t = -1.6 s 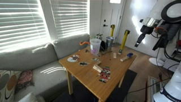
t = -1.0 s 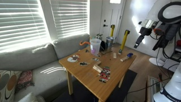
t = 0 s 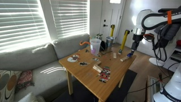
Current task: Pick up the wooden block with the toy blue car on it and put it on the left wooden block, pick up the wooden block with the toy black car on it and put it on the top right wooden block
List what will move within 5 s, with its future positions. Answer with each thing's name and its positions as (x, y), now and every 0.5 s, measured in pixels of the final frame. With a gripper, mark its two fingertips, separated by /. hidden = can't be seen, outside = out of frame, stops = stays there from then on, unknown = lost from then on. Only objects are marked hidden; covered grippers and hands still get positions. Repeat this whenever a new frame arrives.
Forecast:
gripper: (135, 50)/(133, 53) (134, 51)/(132, 53) (132, 52)/(130, 55) (131, 53)/(128, 56) stops

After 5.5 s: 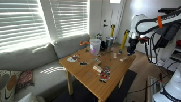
wooden block with blue toy car: (131, 54) (130, 54) (129, 54) (129, 54) (129, 55) (128, 55) (127, 56) (126, 57) stops
gripper: (132, 53)/(129, 56) (132, 53)/(128, 56) (131, 54)/(127, 56) (131, 54)/(127, 56) (130, 54)/(126, 57) (130, 55)/(126, 57) (129, 56)/(125, 58) (128, 56)/(124, 58) (127, 56)/(123, 59) stops

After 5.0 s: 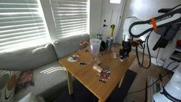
gripper: (127, 56)/(122, 59) (127, 56)/(122, 59) (127, 56)/(122, 59) (128, 54)/(123, 56) (128, 50)/(123, 52) (128, 46)/(125, 49) (128, 46)/(125, 49) (125, 46)/(123, 50) (123, 47)/(122, 51) (122, 49)/(121, 53) (122, 50)/(121, 53)

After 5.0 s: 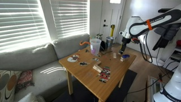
wooden block with black toy car: (120, 52) (120, 52) (120, 52) (120, 52) (119, 51) (118, 51) (116, 52) (116, 53) stops
gripper: (122, 50)/(121, 53) (122, 50)/(122, 53) (121, 50)/(120, 53) (121, 51)/(120, 53) (120, 50)/(119, 53) (118, 50)/(118, 53) (116, 51)/(116, 54) (116, 52)/(116, 55) stops

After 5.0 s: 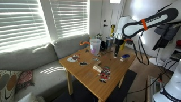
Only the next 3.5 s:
gripper: (116, 52)/(116, 56) (116, 52)/(115, 56) (115, 52)/(115, 56) (115, 52)/(115, 56) (115, 52)/(115, 56) (116, 48)/(115, 52) (118, 46)/(117, 49) (127, 43)/(127, 46)

